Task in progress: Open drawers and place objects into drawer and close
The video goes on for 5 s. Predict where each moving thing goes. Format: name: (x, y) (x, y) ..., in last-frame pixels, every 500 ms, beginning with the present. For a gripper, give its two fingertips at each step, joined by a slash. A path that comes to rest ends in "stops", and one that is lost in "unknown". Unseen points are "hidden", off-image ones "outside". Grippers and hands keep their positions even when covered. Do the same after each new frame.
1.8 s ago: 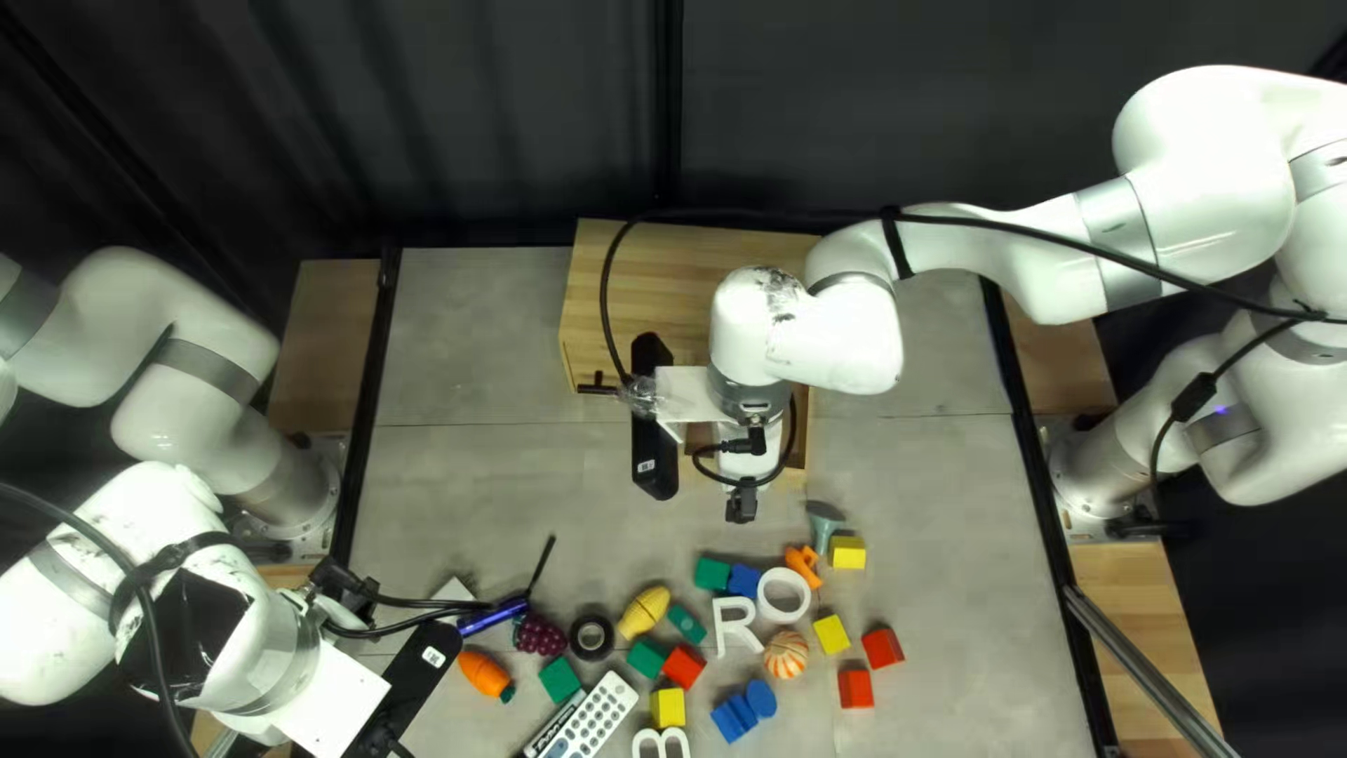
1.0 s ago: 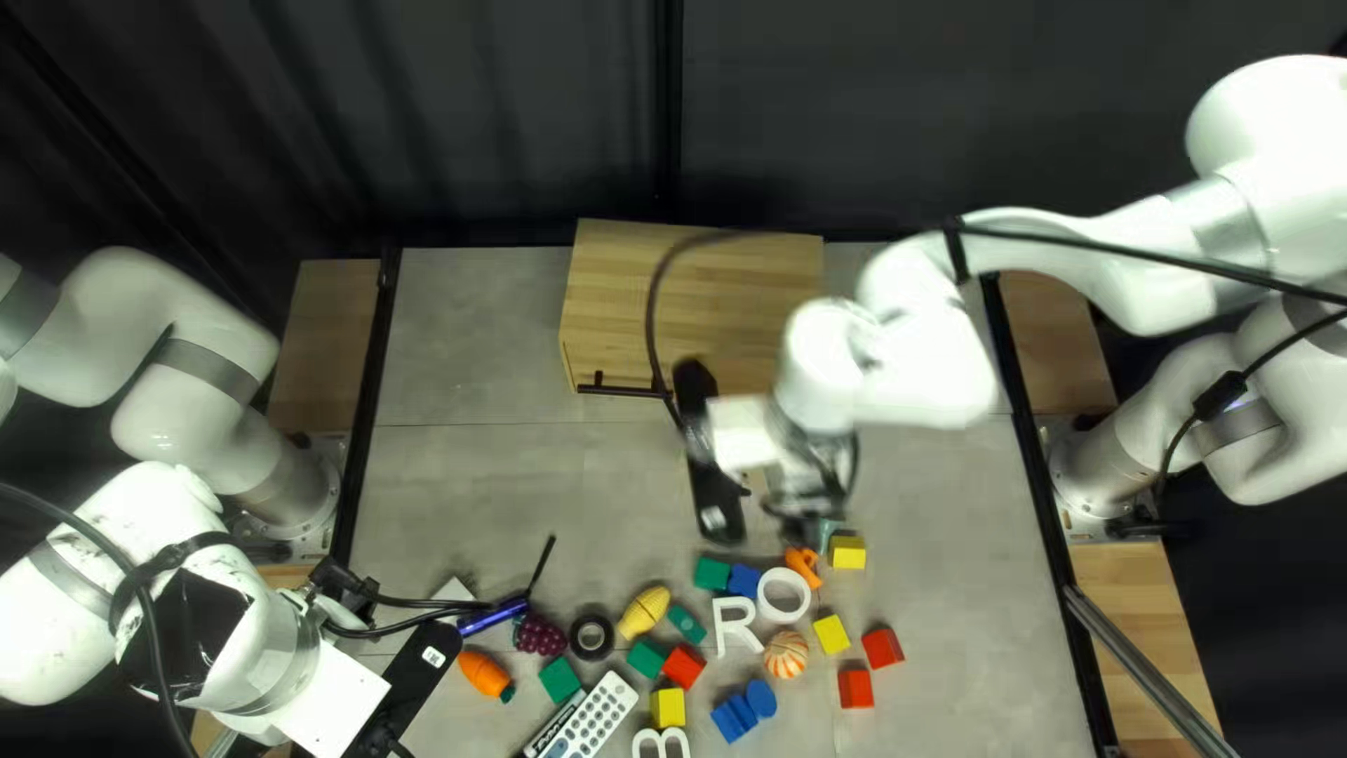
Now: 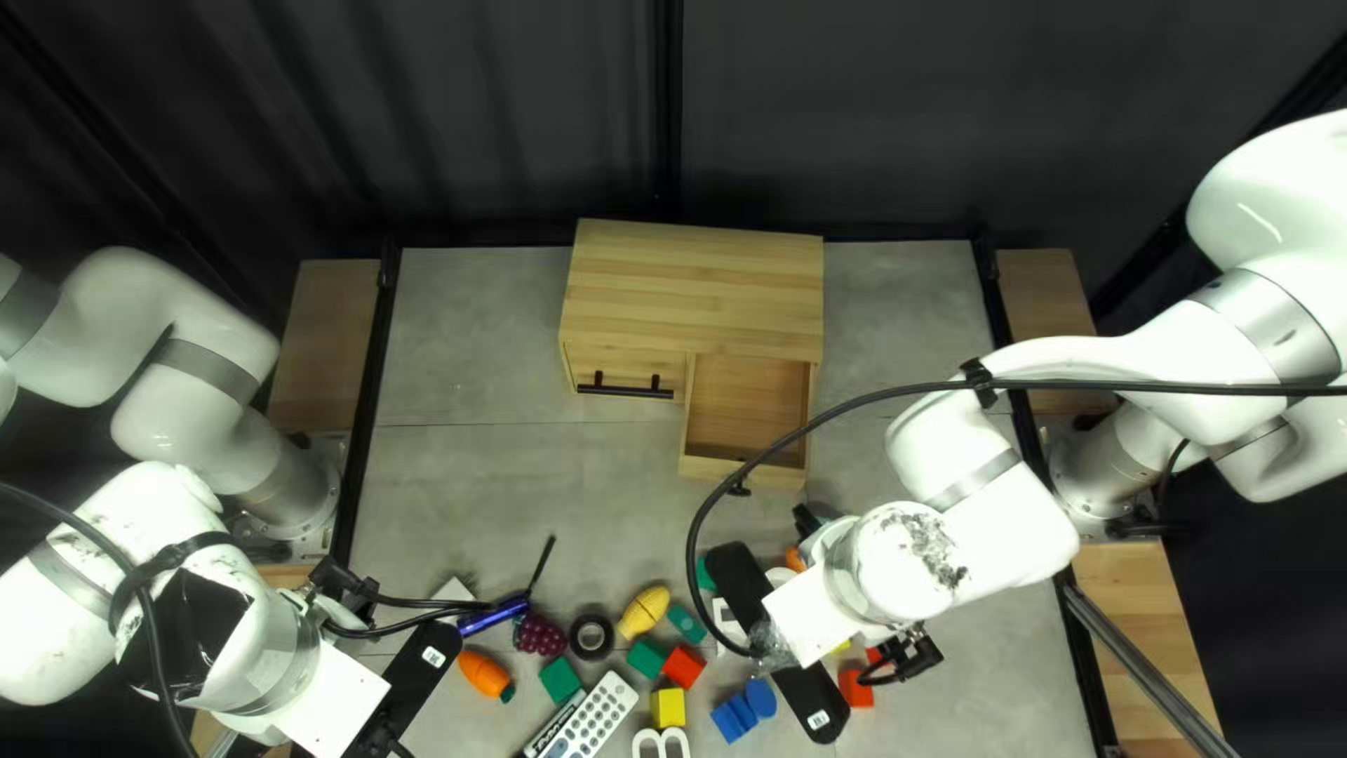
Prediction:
right gripper: (800, 512)/(852, 598) (797, 541)/(851, 621) (795, 570)/(851, 644) (788, 575)/(844, 648) (786, 560)/(830, 640) (797, 563)/(832, 647) (800, 563)/(834, 647) (798, 571)/(839, 651) (796, 582)/(845, 657) (793, 592)/(849, 663) (777, 592)/(829, 663)

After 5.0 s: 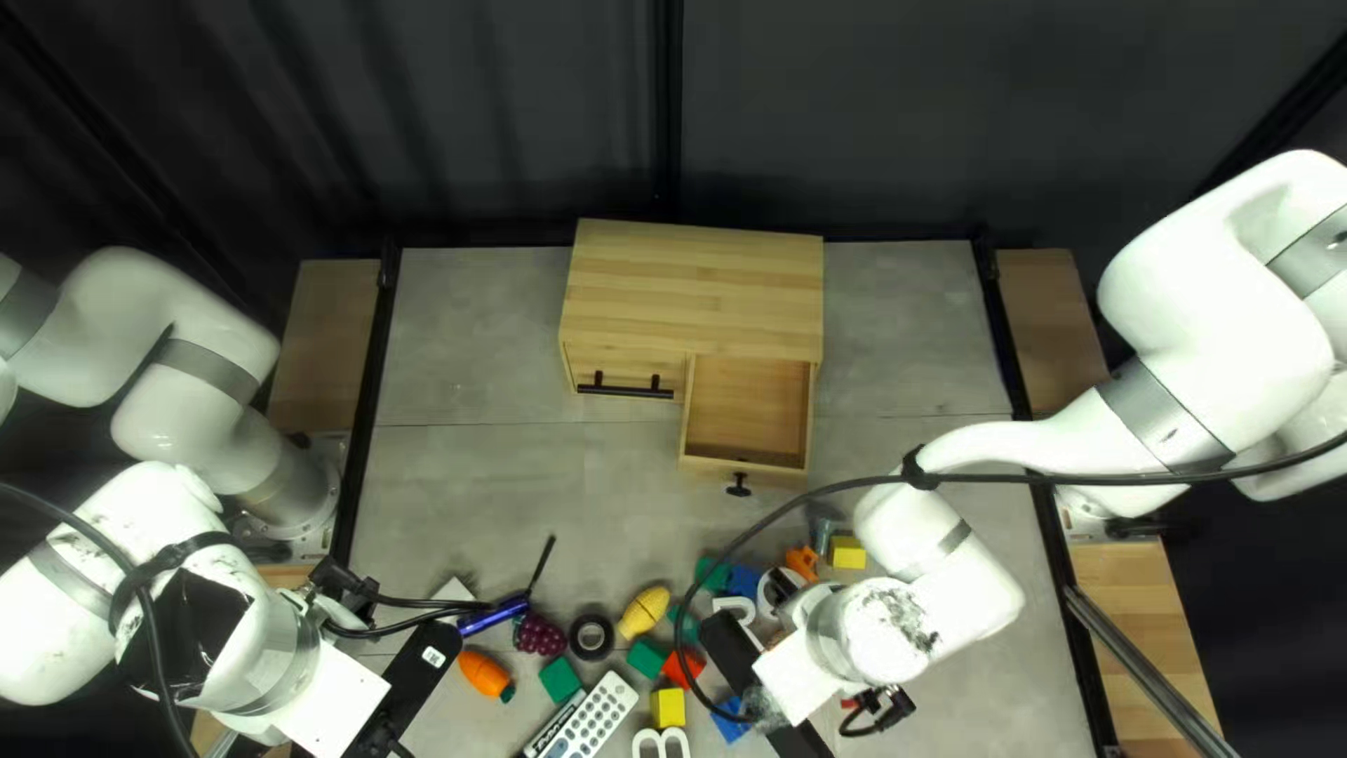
right gripper: (777, 592)/(829, 663) (758, 555)/(812, 627) (765, 546)/(805, 626) (770, 537)/(800, 624) (770, 531)/(798, 618) (770, 540)/(795, 615) (770, 563)/(789, 617) (779, 535)/(797, 584) (790, 492)/(811, 542) (801, 448)/(824, 499) (775, 401)/(798, 448)

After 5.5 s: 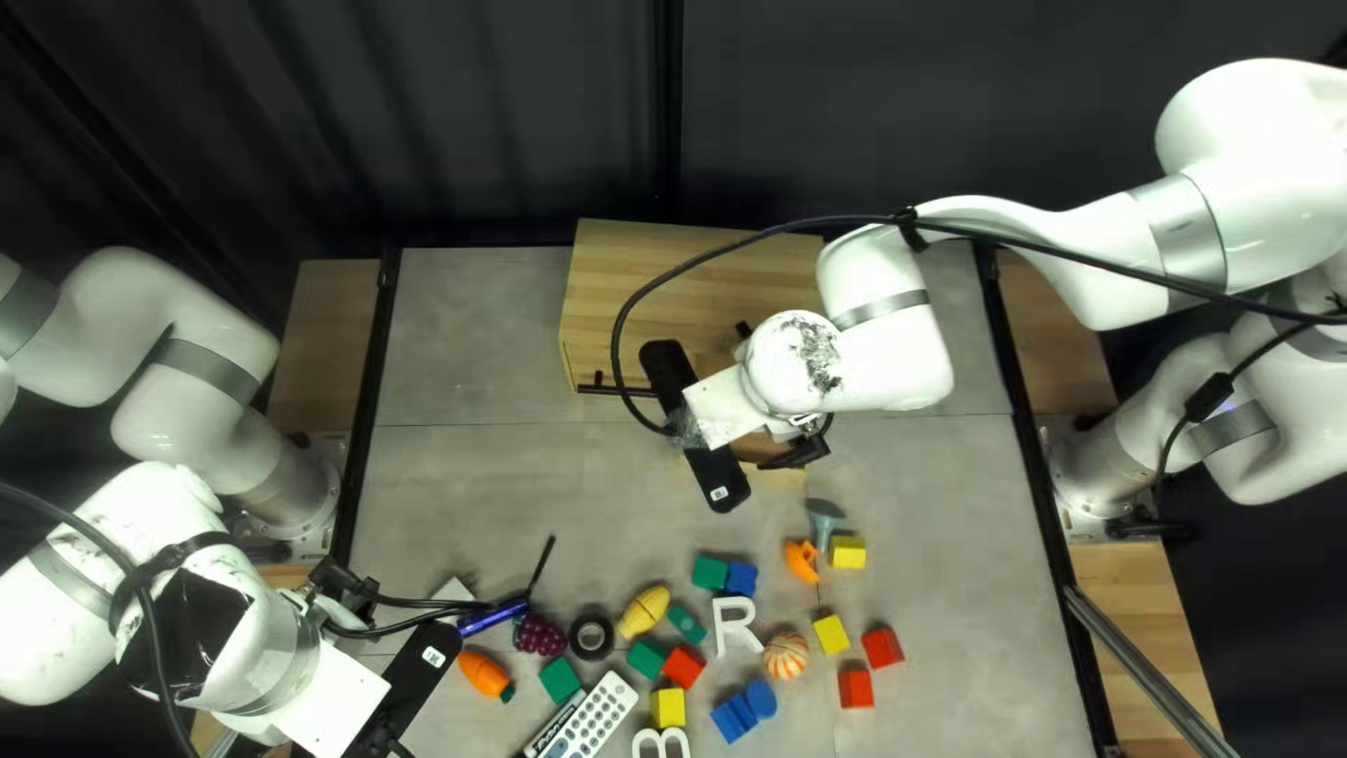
right gripper: (749, 377)/(772, 423) (740, 380)/(763, 426) (730, 384)/(753, 428) (727, 390)/(749, 435) (727, 398)/(749, 443) (728, 405)/(749, 451) (729, 406)/(757, 448) (725, 407)/(761, 444) (718, 411)/(758, 443) (716, 409)/(759, 435) (718, 405)/(762, 426)

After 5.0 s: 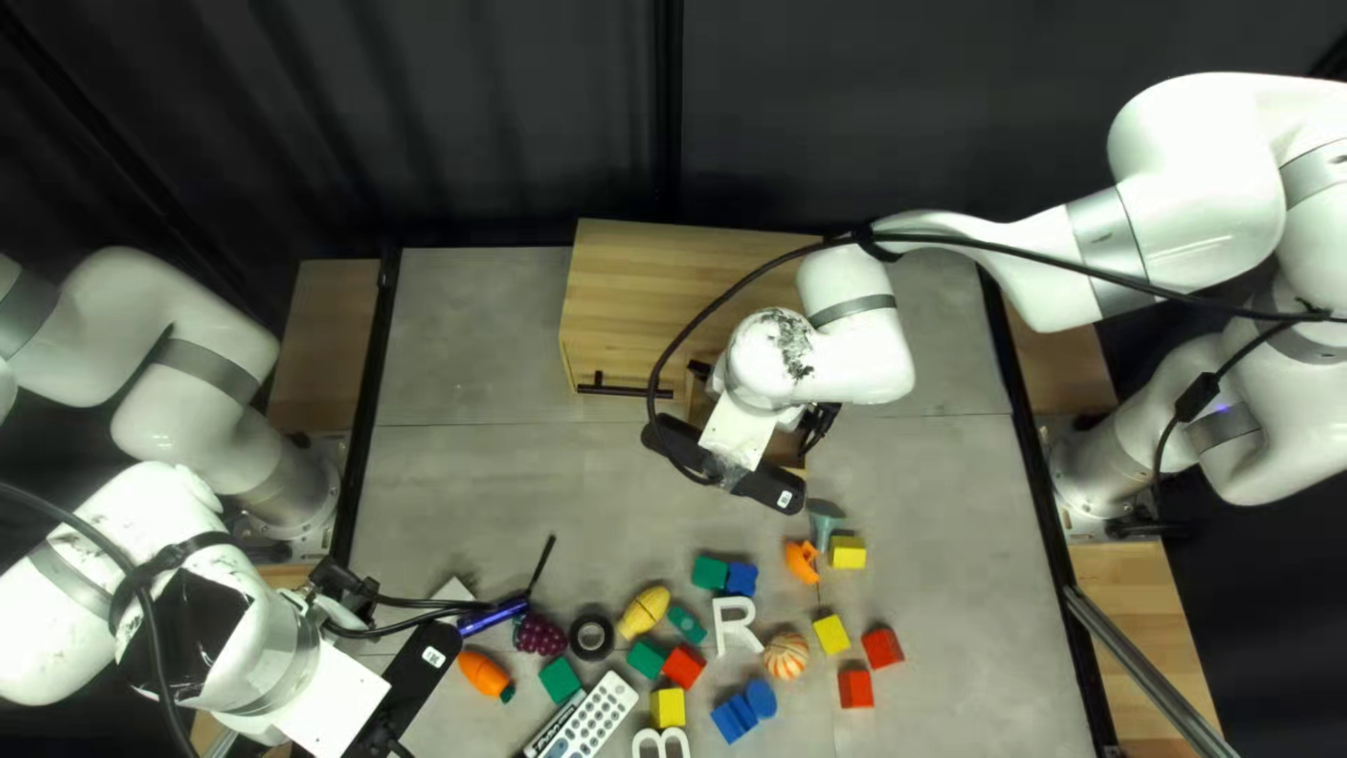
right gripper: (718, 404)/(762, 425) (717, 403)/(762, 424) (716, 403)/(762, 424) (716, 403)/(762, 424) (717, 404)/(763, 425) (718, 405)/(764, 426) (718, 406)/(764, 427) (718, 408)/(764, 429) (707, 416)/(752, 436) (693, 424)/(738, 446) (689, 422)/(743, 447)

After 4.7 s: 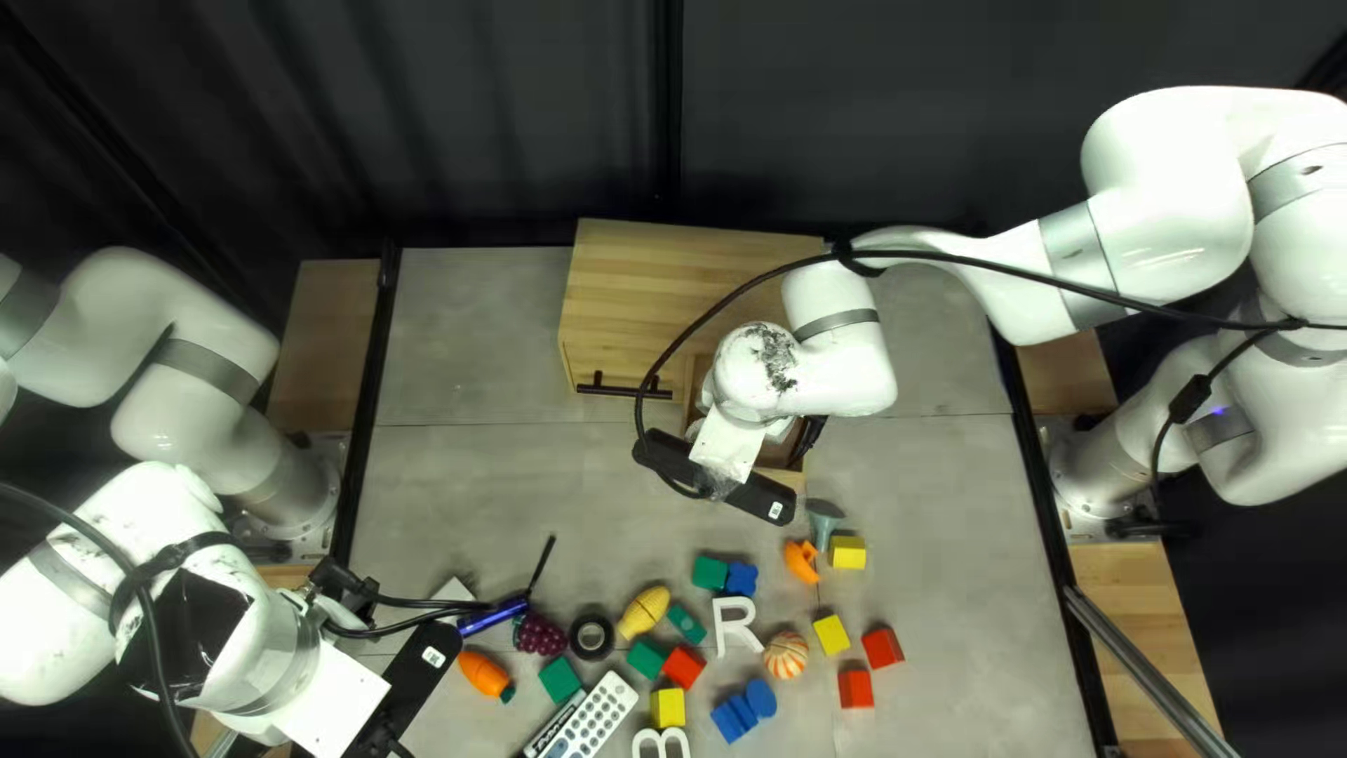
right gripper: (690, 425)/(737, 449) (690, 419)/(748, 446) (726, 414)/(780, 444) (763, 412)/(812, 446) (802, 493)/(850, 535) (784, 585)/(834, 625) (754, 627)/(807, 657) (718, 620)/(772, 642) (711, 622)/(766, 641) (711, 620)/(765, 639) (708, 631)/(763, 644)

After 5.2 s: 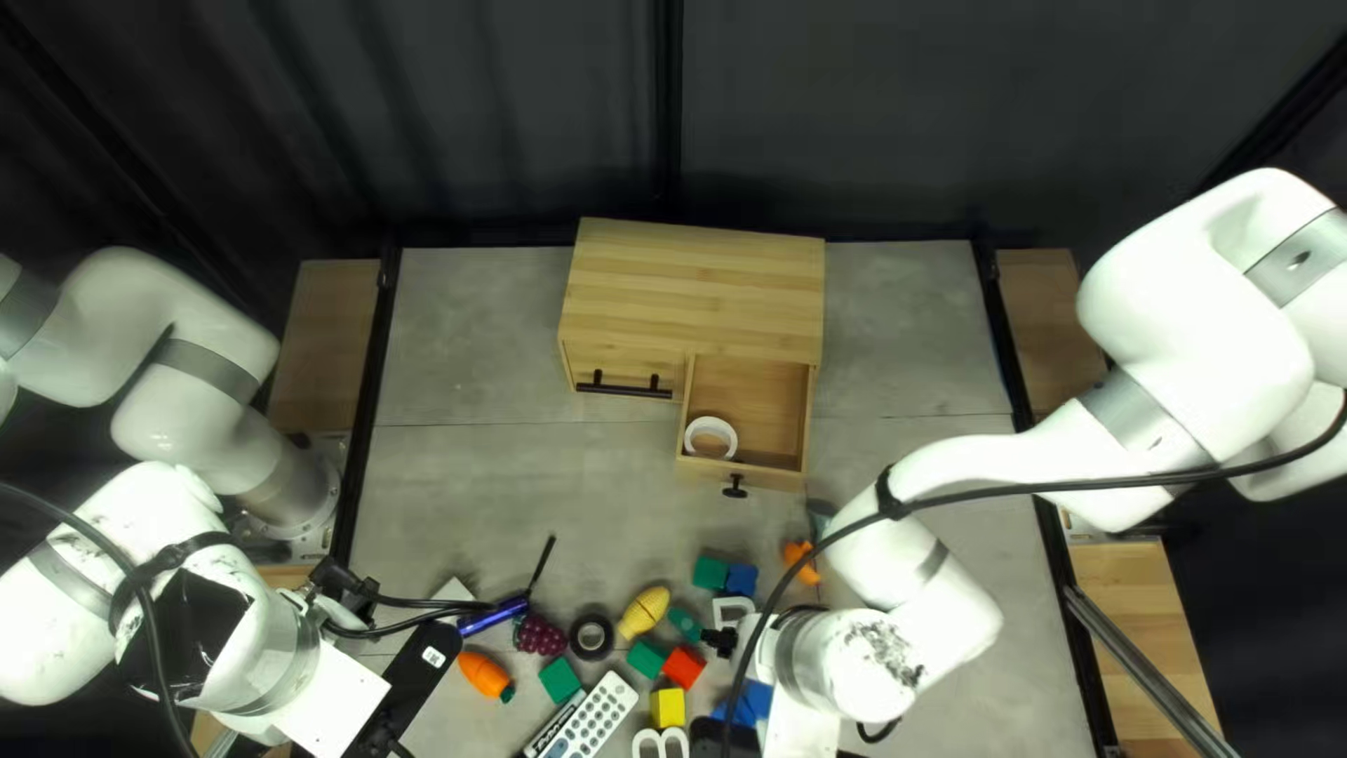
right gripper: (707, 636)/(762, 646) (694, 640)/(751, 645) (692, 634)/(749, 636) (694, 631)/(750, 632) (694, 630)/(751, 630) (695, 629)/(752, 626) (705, 627)/(754, 623) (714, 626)/(754, 622) (722, 608)/(762, 611) (752, 544)/(788, 563) (788, 454)/(813, 490)

